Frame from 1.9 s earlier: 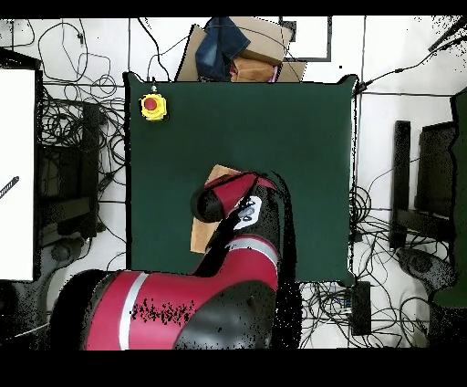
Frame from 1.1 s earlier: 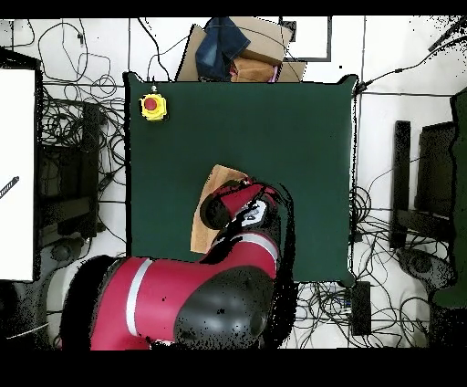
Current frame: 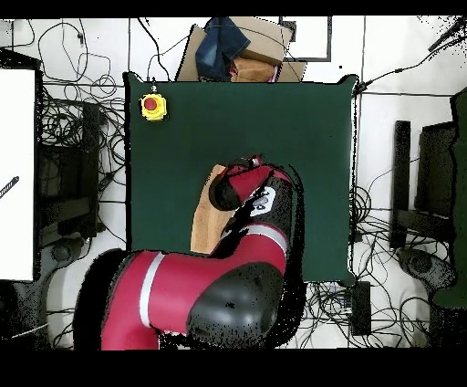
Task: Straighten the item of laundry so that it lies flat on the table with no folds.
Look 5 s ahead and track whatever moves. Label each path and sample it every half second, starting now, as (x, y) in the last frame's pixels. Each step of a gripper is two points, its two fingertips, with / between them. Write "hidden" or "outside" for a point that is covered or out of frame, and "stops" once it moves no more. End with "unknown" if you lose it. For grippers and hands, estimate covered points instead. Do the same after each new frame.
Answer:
gripper: (247, 155)/(258, 151) (254, 154)/(265, 150) (256, 159)/(267, 155) (257, 162)/(268, 158) (253, 168)/(264, 165) (233, 181)/(244, 176) (218, 185)/(227, 179) (223, 175)/(231, 169) (226, 173)/(235, 168) (227, 173)/(236, 167) (236, 166)/(246, 162)

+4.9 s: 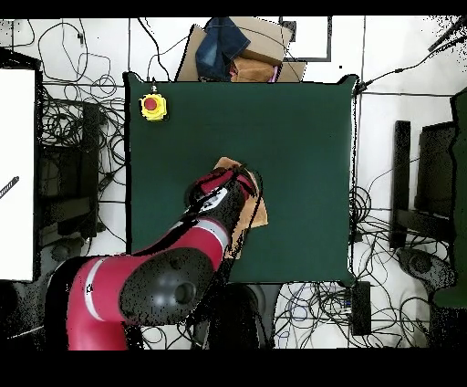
tan towel: (226, 208) (228, 198) (228, 197) (229, 196) (235, 190) (240, 185) stops
gripper: (232, 169)/(242, 165) (241, 161)/(252, 158) (241, 161)/(252, 158) (243, 160)/(254, 157) (257, 155)/(268, 152) (268, 153)/(279, 150) (272, 155)/(283, 152) (267, 165)/(279, 162) (261, 171)/(274, 168) (251, 174)/(263, 171) (224, 182)/(235, 178)

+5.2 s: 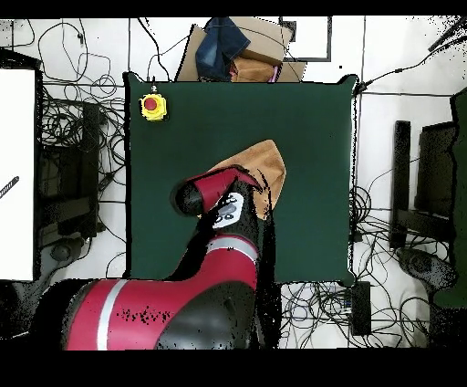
gripper: (220, 183)/(232, 179) (225, 191)/(236, 187) (223, 196)/(233, 192) (216, 199)/(226, 195) (234, 192)/(243, 188) (243, 195)/(251, 191) (229, 188)/(238, 184) (214, 185)/(222, 181) (215, 198)/(223, 194) (225, 214)/(232, 211) (224, 215)/(231, 211)

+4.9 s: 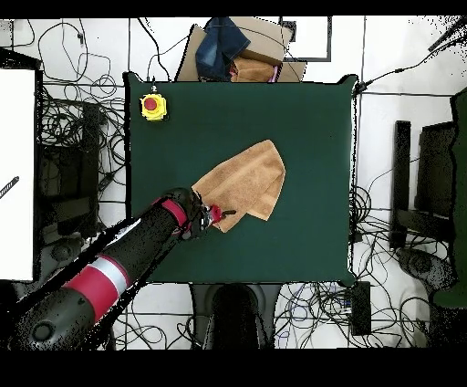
gripper: (225, 215)/(232, 212) (218, 213)/(226, 210) (216, 214)/(223, 211) (218, 218)/(226, 215) (219, 224)/(227, 220) (217, 229)/(225, 226) (214, 232)/(221, 229) (220, 230)/(227, 226) (224, 227)/(230, 224) (224, 224)/(230, 221) (216, 214)/(223, 211)

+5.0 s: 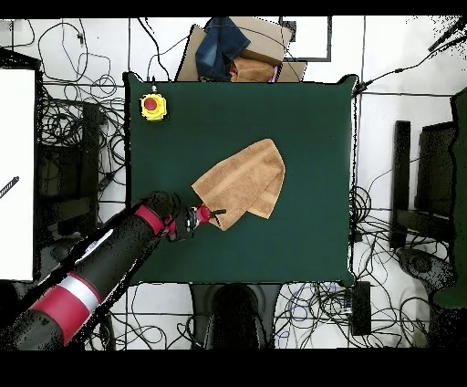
gripper: (216, 214)/(223, 211) (212, 206)/(218, 203) (212, 202)/(218, 198) (213, 203)/(219, 199) (208, 203)/(215, 199) (210, 206)/(217, 203) (215, 216)/(221, 212) (219, 224)/(224, 221) (219, 223)/(224, 220) (223, 219)/(228, 215) (228, 215)/(232, 211)

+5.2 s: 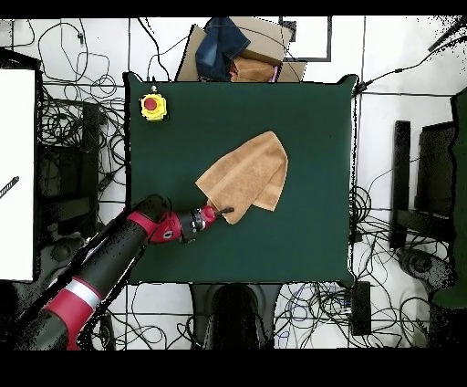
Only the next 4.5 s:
tan towel: (246, 177) (246, 175) (245, 173) (244, 170) (244, 171) (245, 172) (245, 172) (244, 171) (239, 172) (229, 176)
gripper: (229, 214)/(232, 209) (228, 210)/(231, 206) (223, 205)/(226, 201) (220, 201)/(223, 197) (221, 200)/(223, 198) (225, 200)/(225, 200) (225, 200)/(225, 200) (222, 195)/(222, 195) (215, 188)/(215, 188) (211, 188)/(211, 188)

